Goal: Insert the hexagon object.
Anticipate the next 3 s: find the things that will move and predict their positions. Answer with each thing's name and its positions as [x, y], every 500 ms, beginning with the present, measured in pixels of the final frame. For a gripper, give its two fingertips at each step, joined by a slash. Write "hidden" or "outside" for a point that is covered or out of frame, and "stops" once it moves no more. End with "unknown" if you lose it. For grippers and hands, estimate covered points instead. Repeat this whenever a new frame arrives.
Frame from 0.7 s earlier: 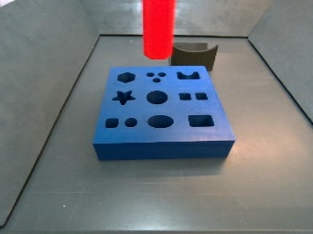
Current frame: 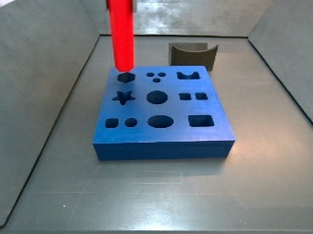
red hexagonal peg: [122, 29] [122, 37] [123, 39] [121, 41] [121, 47] [124, 56] [126, 64]
robot gripper: [109, 10]/[134, 12] [109, 20]/[133, 24] [110, 22]/[134, 27] [107, 23]/[131, 29] [108, 30]/[131, 36] [111, 41]/[134, 47] [114, 49]/[135, 56]

